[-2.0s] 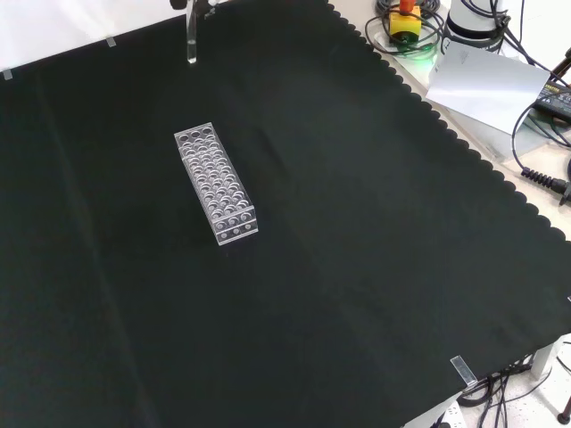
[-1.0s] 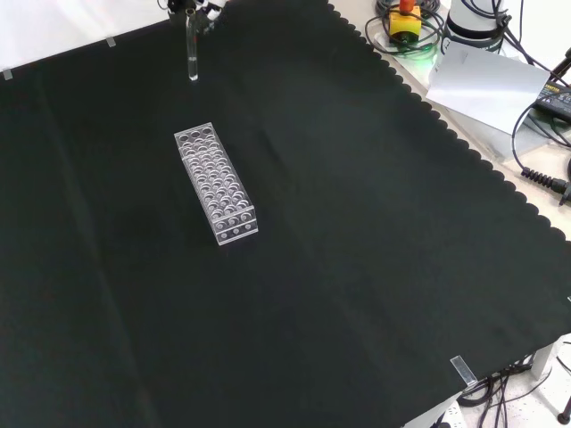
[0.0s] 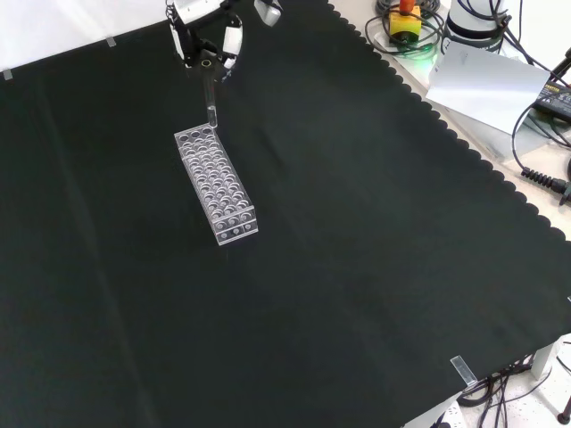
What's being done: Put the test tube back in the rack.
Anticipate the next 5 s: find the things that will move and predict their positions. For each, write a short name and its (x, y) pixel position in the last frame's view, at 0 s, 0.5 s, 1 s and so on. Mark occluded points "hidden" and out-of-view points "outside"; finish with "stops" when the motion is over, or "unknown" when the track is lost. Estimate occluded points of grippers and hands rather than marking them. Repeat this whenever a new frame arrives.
clear glass test tube: (210, 95) (212, 100) (213, 103) (215, 109) (213, 109) (210, 109) (210, 111) (211, 113) (209, 113) stops
robot's hand: (211, 67) (213, 74) (214, 77) (215, 84) (213, 84) (210, 84) (208, 85) (212, 90) (210, 88) (202, 85) (207, 87)

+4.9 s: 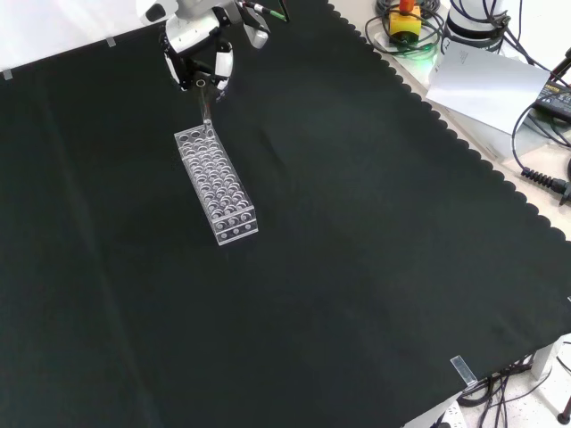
clear glass test tube: (205, 111) (208, 112) (209, 114) (210, 119) (211, 123) (211, 126) (210, 126) (207, 125) (209, 128) (213, 135) (214, 135)
robot's hand: (206, 87) (209, 89) (212, 91) (215, 97) (215, 100) (215, 105) (215, 110) (209, 107) (211, 110) (217, 120) (220, 122)

